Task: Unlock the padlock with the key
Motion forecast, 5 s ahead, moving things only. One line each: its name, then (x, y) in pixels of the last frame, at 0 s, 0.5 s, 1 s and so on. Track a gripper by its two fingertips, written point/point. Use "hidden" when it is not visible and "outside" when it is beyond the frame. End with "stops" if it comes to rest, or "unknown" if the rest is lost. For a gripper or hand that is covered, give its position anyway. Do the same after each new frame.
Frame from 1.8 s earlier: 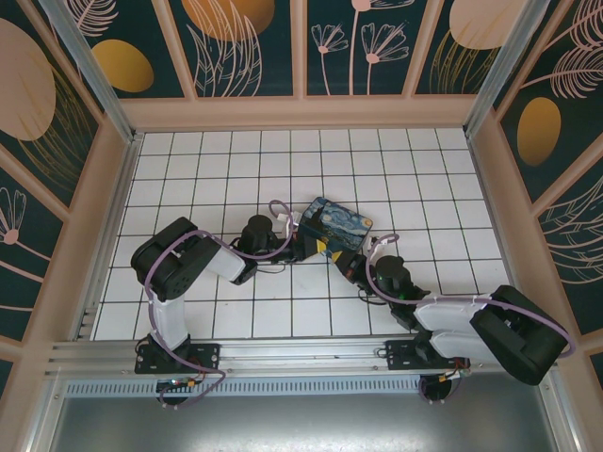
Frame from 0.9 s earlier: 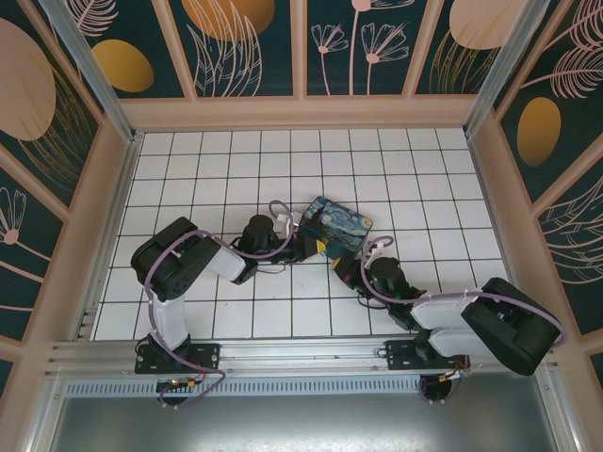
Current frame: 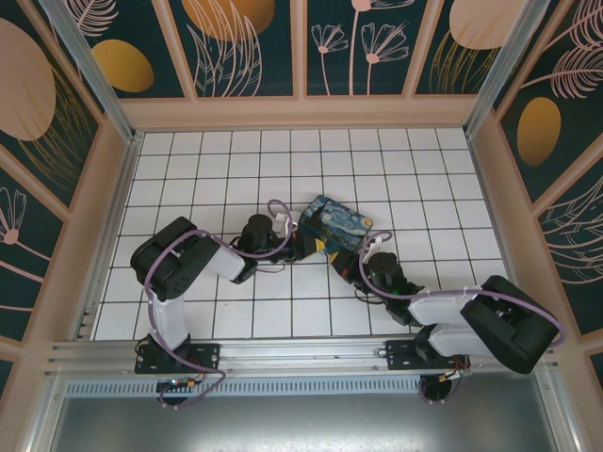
robot's right gripper: (333, 256)/(333, 256) (331, 252)/(331, 252) (330, 247)/(330, 247) (328, 248)/(328, 248) (329, 246)/(329, 246) (331, 243)/(331, 243) (336, 254)/(336, 254) (337, 256)/(337, 257) (337, 255)/(337, 255) (335, 252)/(335, 252) (333, 248)/(333, 248)

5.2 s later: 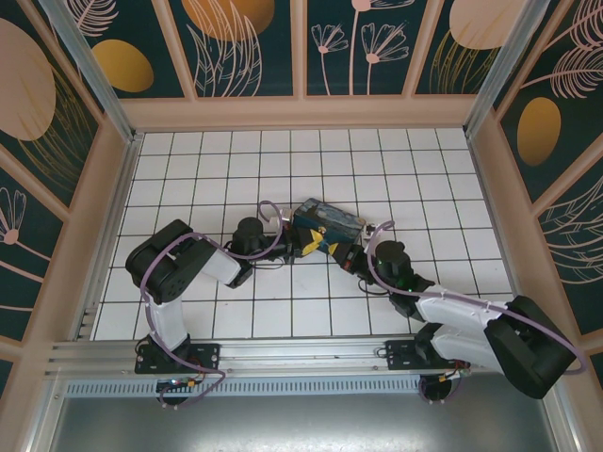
blue Starry Night box: (329, 227) (326, 224) (323, 222) (319, 219) (319, 220) (318, 221) (321, 224) (322, 224) (321, 222) (318, 218) (315, 218)
small padlock: (319, 240) (317, 236) (314, 233) (312, 229) (312, 230) (313, 231) (316, 236) (316, 237) (315, 235) (311, 231) (310, 229)
small silver key: (326, 245) (323, 241) (321, 238) (318, 234) (319, 235) (320, 235) (323, 240) (323, 241) (321, 240) (318, 236) (315, 235)
robot's left gripper: (321, 240)/(321, 239) (318, 238)/(318, 237) (315, 232)/(316, 230) (314, 229)/(314, 228) (315, 230)/(315, 229) (315, 232)/(315, 231) (318, 237)/(318, 236) (317, 238)/(318, 237) (317, 236)/(317, 235) (313, 231)/(313, 230) (311, 229)/(311, 228)
robot's right gripper: (332, 247)/(332, 247) (328, 245)/(328, 245) (325, 238)/(326, 238) (322, 236)/(322, 236) (326, 234)/(326, 234) (327, 236)/(327, 236) (330, 243)/(330, 243) (326, 245)/(326, 245) (326, 241)/(326, 241) (322, 235)/(322, 235) (321, 233)/(321, 233)

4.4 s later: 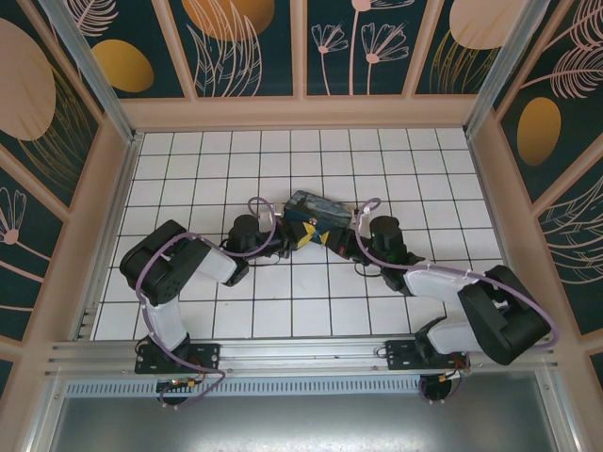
small silver key: (318, 236) (316, 236) (313, 235) (314, 235) (317, 237) (320, 237) (323, 241) (324, 246) stops
robot's right gripper: (323, 237)/(323, 237) (321, 232)/(321, 232) (317, 236)/(317, 236) (314, 234)/(314, 234) (320, 239)/(320, 239) (327, 236)/(327, 236) (331, 238)/(331, 238) (326, 245)/(326, 245) (329, 256)/(329, 256) (328, 252)/(328, 252) (327, 251)/(327, 251)

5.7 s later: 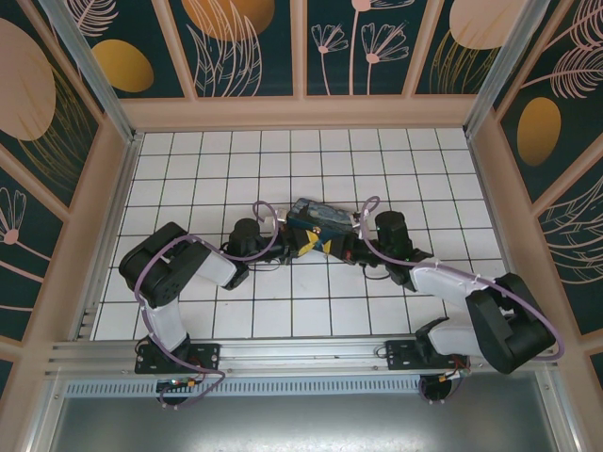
blue Starry Night box: (320, 225) (318, 221) (317, 221) (313, 218) (312, 218) (312, 218) (306, 218) (302, 216) (301, 213) stops
small padlock: (315, 239) (311, 236) (311, 234) (308, 231) (308, 231) (308, 232) (304, 229) (301, 226) stops
small silver key: (321, 245) (318, 241) (318, 239) (315, 237) (316, 236) (317, 234) (313, 231) (311, 228) stops
robot's left gripper: (316, 240)/(316, 239) (313, 237)/(313, 236) (313, 236)/(314, 235) (310, 231)/(310, 230) (310, 232)/(311, 231) (310, 232)/(311, 231) (307, 229)/(307, 228) (305, 226)/(305, 225) (304, 226)/(304, 225) (302, 221)/(302, 219) (302, 221)/(302, 220)
robot's right gripper: (325, 247)/(325, 247) (321, 243)/(321, 243) (323, 239)/(323, 239) (316, 237)/(316, 237) (321, 235)/(321, 235) (321, 233)/(321, 233) (319, 230)/(319, 230) (316, 226)/(316, 226) (315, 226)/(315, 226) (313, 220)/(313, 221) (314, 217)/(314, 217)

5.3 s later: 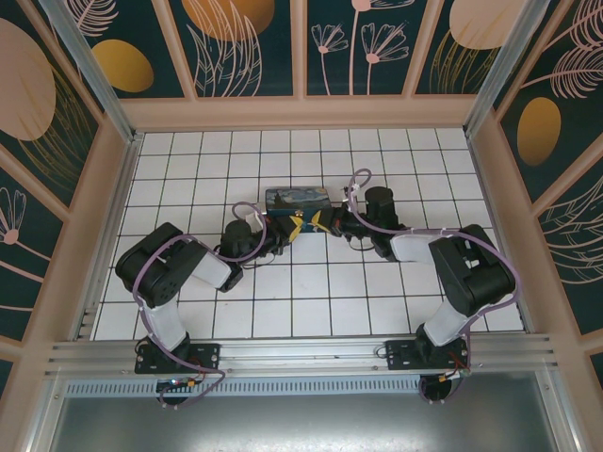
robot's left gripper: (302, 224)/(302, 223) (302, 222)/(302, 221) (300, 220)/(300, 219) (298, 221)/(297, 219) (294, 222)/(294, 221) (296, 225)/(296, 223) (298, 223)/(298, 222) (298, 223)/(299, 222) (297, 219)/(298, 218) (294, 215)/(294, 214) (288, 214)/(288, 213)
robot's right gripper: (313, 218)/(313, 218) (314, 216)/(314, 216) (311, 212)/(311, 212) (309, 214)/(309, 214) (305, 215)/(305, 215) (307, 219)/(307, 219) (308, 218)/(308, 218) (307, 221)/(307, 221) (306, 217)/(306, 217) (300, 209)/(300, 209) (293, 207)/(293, 207)

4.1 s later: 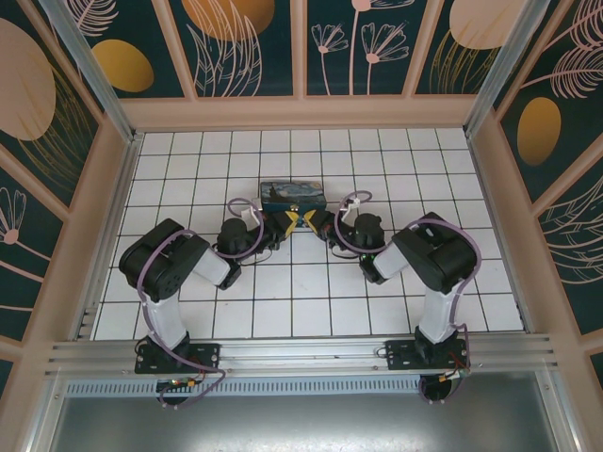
blue Starry Night box: (293, 204) (294, 205) (296, 206) (299, 208) (304, 213) stops
robot's left gripper: (298, 219)/(298, 218) (293, 215)/(293, 214) (289, 217)/(289, 215) (300, 231)/(300, 230) (302, 238)/(302, 237) (303, 239)/(303, 238) (304, 241)/(304, 240) (304, 240)/(304, 239) stops
robot's right gripper: (305, 215)/(305, 215) (299, 209)/(299, 209) (295, 210)/(295, 211) (292, 221)/(300, 231) (301, 245)/(314, 254) (314, 247)/(331, 246) (316, 255)/(331, 248) (316, 253)/(330, 246) (315, 248)/(327, 241) (317, 238)/(319, 237) (310, 244)/(315, 242)

